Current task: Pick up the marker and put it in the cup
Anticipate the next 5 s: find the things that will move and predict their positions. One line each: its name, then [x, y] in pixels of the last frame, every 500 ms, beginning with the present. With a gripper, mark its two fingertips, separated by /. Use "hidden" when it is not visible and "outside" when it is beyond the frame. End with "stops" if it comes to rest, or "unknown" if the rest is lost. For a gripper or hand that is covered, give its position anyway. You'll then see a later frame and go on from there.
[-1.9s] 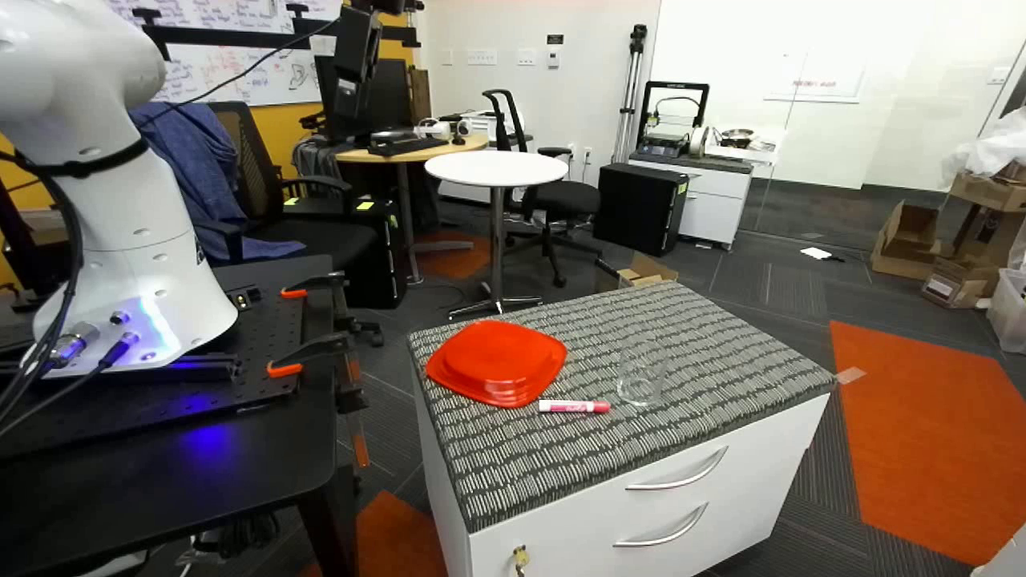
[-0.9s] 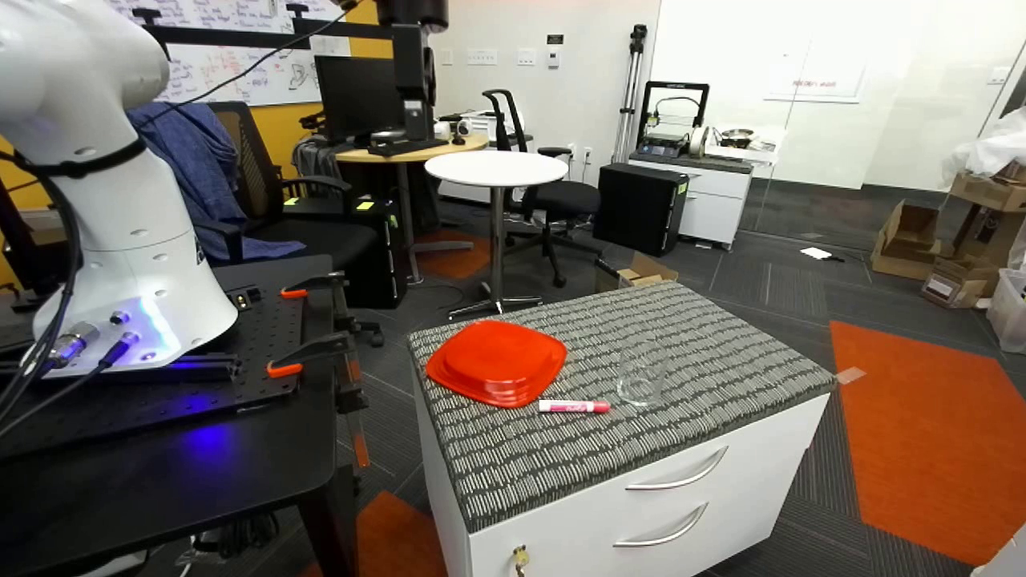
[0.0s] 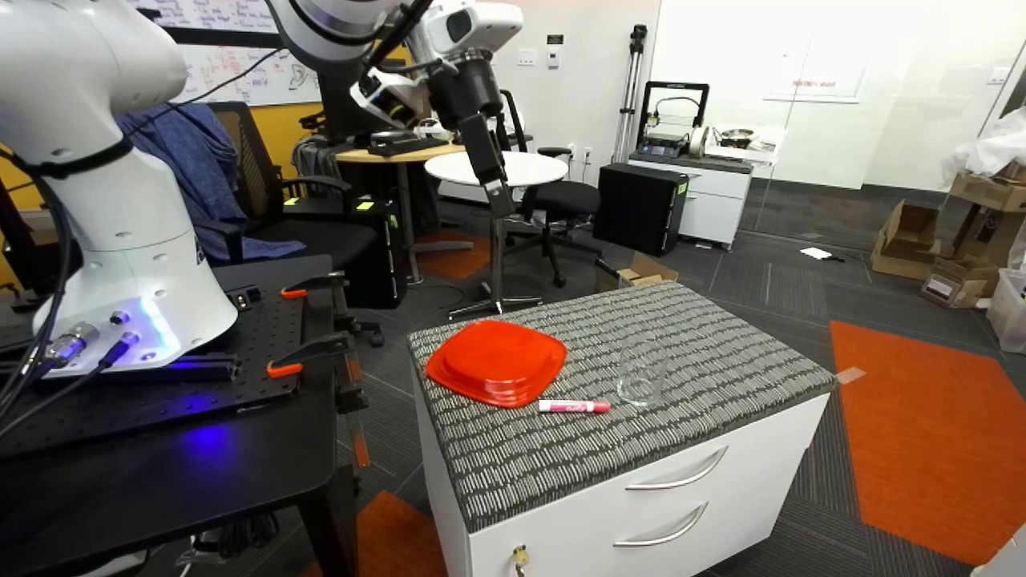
gripper: [509, 215]/[510, 213] [512, 235]/[515, 228] [507, 262]/[509, 252] [535, 294]/[531, 284] [563, 313]/[563, 301] [566, 356]/[564, 338] [578, 380]/[573, 359] [578, 386]/[574, 363] [573, 397]/[569, 372] [572, 411]/[571, 385] [577, 411]/[577, 393]

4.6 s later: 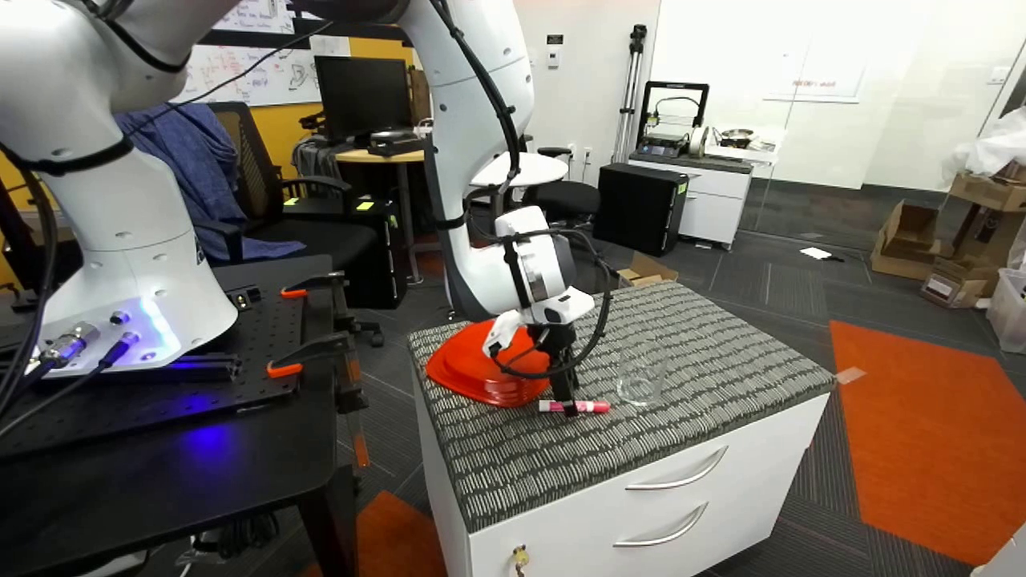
red and white marker: [574, 407] [574, 401] [570, 394] [566, 386] [566, 370] [583, 350] [604, 340] [621, 327] [633, 328] [642, 321] [655, 326]
gripper: [572, 413]/[572, 387] [578, 409]/[578, 394] [579, 405]/[580, 399] [573, 401]/[574, 395] [571, 377]/[572, 372] [589, 359]/[591, 354] [612, 346]/[614, 343] [628, 332]/[631, 331] [638, 333]/[643, 332] [644, 325]/[649, 324] [656, 328]/[661, 327]

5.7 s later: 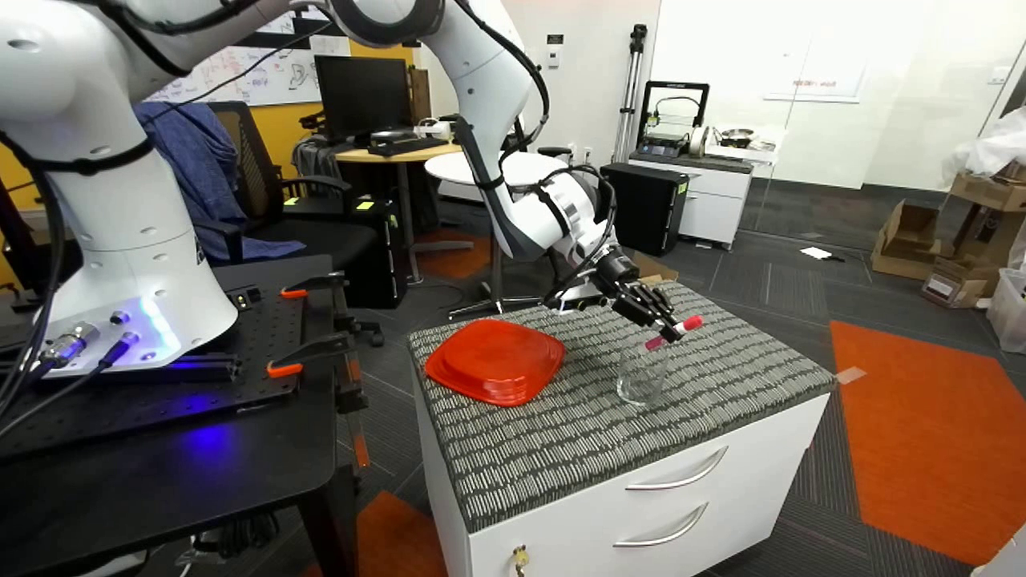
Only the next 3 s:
red and white marker: [672, 333] [673, 345] [643, 365] stops
gripper: [674, 339]/[680, 337] [679, 347]/[684, 345] [672, 345]/[690, 338] [670, 337]/[696, 328] [658, 308]/[687, 303] [649, 277]/[677, 277] [650, 269]/[676, 270]

